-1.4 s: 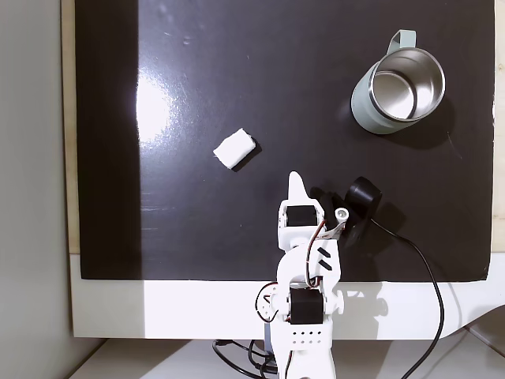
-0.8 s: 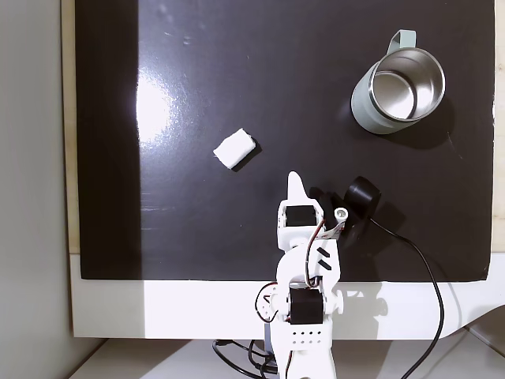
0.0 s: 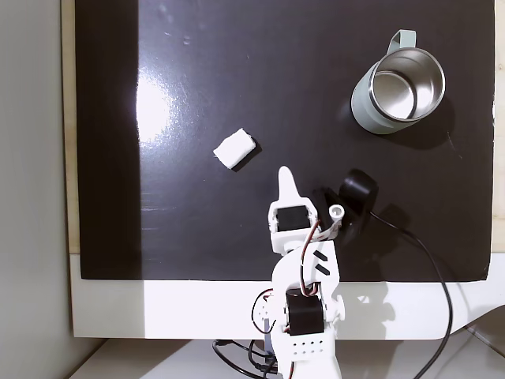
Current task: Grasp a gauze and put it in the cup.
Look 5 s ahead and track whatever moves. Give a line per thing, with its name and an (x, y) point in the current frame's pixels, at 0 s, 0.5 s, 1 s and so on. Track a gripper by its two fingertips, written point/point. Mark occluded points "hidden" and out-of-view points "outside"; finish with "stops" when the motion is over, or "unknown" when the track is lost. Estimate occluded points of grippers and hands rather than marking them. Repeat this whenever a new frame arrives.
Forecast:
gripper: (289, 167)/(289, 167) (272, 155)/(271, 152) (259, 163)/(244, 130) (248, 163)/(233, 134) (237, 171)/(223, 147) (239, 171)/(236, 166) (243, 146)/(241, 140) (319, 130)/(318, 123) (401, 106)/(404, 99) (405, 85)/(408, 78) (407, 87)/(411, 77)

